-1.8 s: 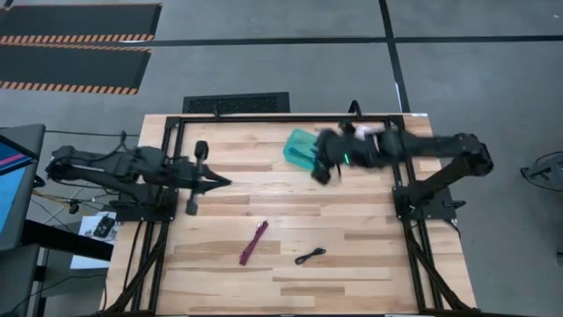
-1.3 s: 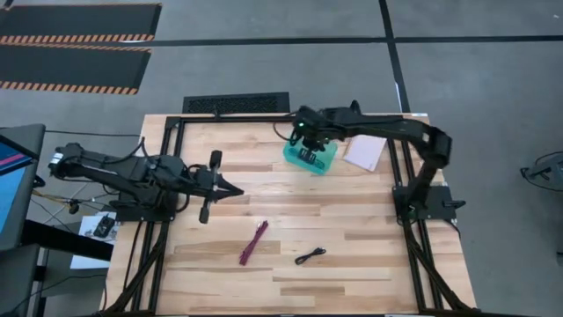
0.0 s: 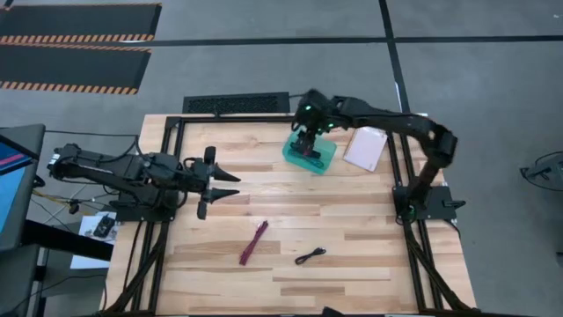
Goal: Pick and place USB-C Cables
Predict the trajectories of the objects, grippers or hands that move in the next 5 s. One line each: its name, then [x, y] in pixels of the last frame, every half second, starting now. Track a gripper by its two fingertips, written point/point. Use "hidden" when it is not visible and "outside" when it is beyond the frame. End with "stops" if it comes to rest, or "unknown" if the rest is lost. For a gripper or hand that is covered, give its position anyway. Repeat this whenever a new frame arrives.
magenta cable: [253, 243] [253, 243] [253, 243] [253, 243] [253, 243] [253, 243] [254, 243] [251, 236] [249, 233] stops
robot's left gripper: [240, 181]/[239, 191] [241, 182]/[241, 191] [255, 196]/[255, 205] [264, 205]/[266, 213] [265, 209]/[267, 217] [260, 212]/[262, 220] [255, 216]/[258, 223] [256, 226]/[257, 228] [258, 218]/[258, 218] [250, 221]/[250, 225] [252, 230]/[252, 240]
robot's right gripper: [297, 137]/[303, 127] [328, 161]/[333, 150] [349, 206]/[355, 191] [340, 238]/[347, 223] [326, 251]/[333, 236] [324, 252]/[331, 237] [323, 254]/[329, 239] [322, 252]/[329, 237] [317, 239]/[325, 224] stops

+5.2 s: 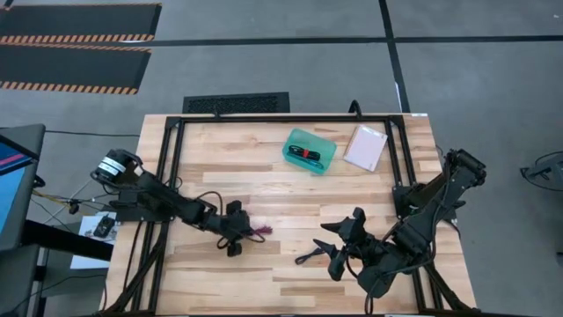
magenta cable: [250, 232] [252, 220] [241, 203] [223, 186] [226, 168] [229, 160] [229, 159] [229, 159] [230, 158] [230, 156] [238, 146]
robot's left gripper: [251, 231]/[251, 232] [252, 220]/[252, 221] [248, 203]/[248, 203] [225, 186]/[225, 186] [231, 167]/[231, 168] [232, 159]/[232, 160] [233, 159]/[233, 160] [233, 159]/[233, 160] [233, 159]/[233, 160] [234, 156]/[234, 157] [235, 153]/[236, 165]
robot's right gripper: [313, 239]/[321, 225] [313, 238]/[321, 223] [305, 221]/[314, 207] [287, 176]/[293, 163] [275, 160]/[276, 149] [250, 159]/[252, 142] [234, 154]/[237, 137] [235, 154]/[236, 140] [236, 147]/[236, 146] [236, 145]/[236, 145] [241, 135]/[241, 135]

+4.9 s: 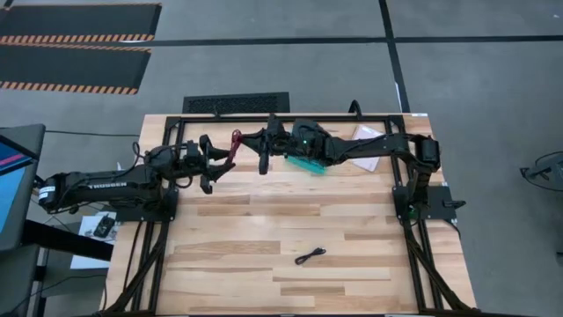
magenta cable: [233, 149] [256, 136] [283, 141] [310, 147] [308, 154] [309, 159] stops
robot's left gripper: [235, 154]/[236, 164] [235, 156]/[238, 171] [233, 158]/[237, 172] [232, 157]/[237, 171] [232, 158]/[237, 171] [232, 159]/[238, 173] [233, 158]/[238, 171] [234, 161]/[238, 175] [236, 164]/[239, 178] [238, 172]/[239, 186] [242, 178]/[242, 193]
robot's right gripper: [239, 138]/[239, 138] [259, 124]/[259, 124] [286, 131]/[286, 131] [305, 130]/[305, 130] [303, 140]/[304, 140] [301, 148]/[303, 144] [297, 137]/[304, 127] [300, 138]/[306, 127] [307, 156]/[311, 143] [314, 184]/[318, 170] [310, 222]/[313, 208]

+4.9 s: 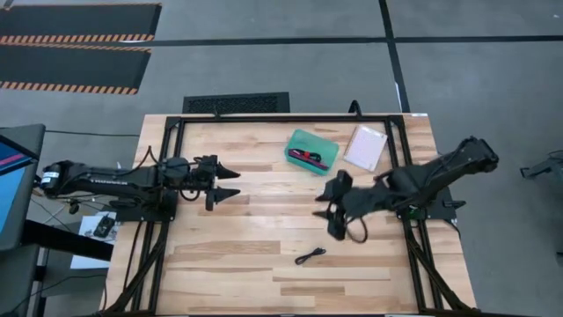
thin black cable: [310, 256] [310, 256] [310, 256] [310, 256] [310, 256] [310, 256] [310, 256] [303, 258] [294, 258] [290, 246] [306, 243]
robot's left gripper: [240, 176]/[240, 191] [254, 189]/[253, 204] [277, 204]/[277, 221] [294, 232]/[291, 250] [296, 242]/[295, 261] [308, 248]/[310, 267] [309, 247]/[310, 256] [308, 255]/[308, 255] [296, 259]/[296, 259] [288, 249]/[288, 249] [303, 245]/[303, 245]
robot's right gripper: [313, 215]/[316, 201] [308, 238]/[309, 223] [310, 232]/[312, 217] [309, 235]/[311, 220] [305, 244]/[309, 230] [295, 262]/[299, 247] [295, 269]/[297, 252] [296, 273]/[295, 255] [336, 242]/[335, 225] [348, 250]/[351, 236] [326, 252]/[328, 237]

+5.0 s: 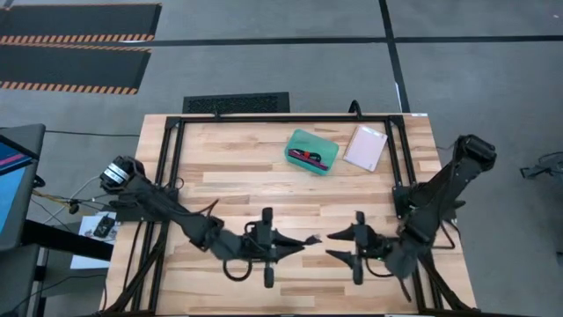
thin black cable: [306, 243] [307, 218] [309, 193] [311, 178] [314, 178] [315, 176] [315, 169] [315, 161] [314, 153] [315, 151] [314, 148]
robot's left gripper: [303, 245]/[303, 245] [309, 230]/[309, 230] [309, 203]/[309, 203] [309, 183]/[309, 183] [312, 181]/[312, 181] [316, 180]/[316, 181] [316, 176]/[318, 182] [296, 190]/[298, 204] [293, 204]/[293, 218] [264, 185]/[261, 196] [264, 172]/[266, 180]
robot's right gripper: [326, 252]/[328, 237] [309, 240]/[307, 223] [321, 219]/[320, 200] [318, 197]/[313, 180] [318, 187]/[313, 170] [314, 180]/[311, 167] [312, 156]/[312, 154] [318, 137]/[319, 135] [305, 148]/[306, 146] [307, 143]/[308, 141] [307, 141]/[308, 139]

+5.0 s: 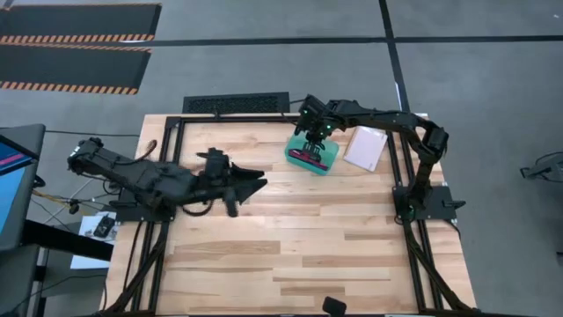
robot's left gripper: [264, 172]/[266, 180] [271, 201]/[275, 207] [269, 200]/[272, 205] [265, 141]/[261, 145] [213, 103]/[215, 111] [232, 137]/[231, 144] [235, 152]/[234, 158] [223, 146]/[225, 151] [211, 148]/[214, 153] [209, 151]/[212, 158] [205, 148]/[210, 152]
robot's right gripper: [307, 141]/[308, 139] [311, 148]/[317, 139] [310, 132]/[317, 125] [361, 145]/[367, 132] [390, 135]/[394, 128] [393, 149]/[392, 143] [387, 154]/[387, 149] [378, 158]/[379, 153] [366, 163]/[368, 159] [361, 161]/[363, 158] [361, 160]/[363, 157]

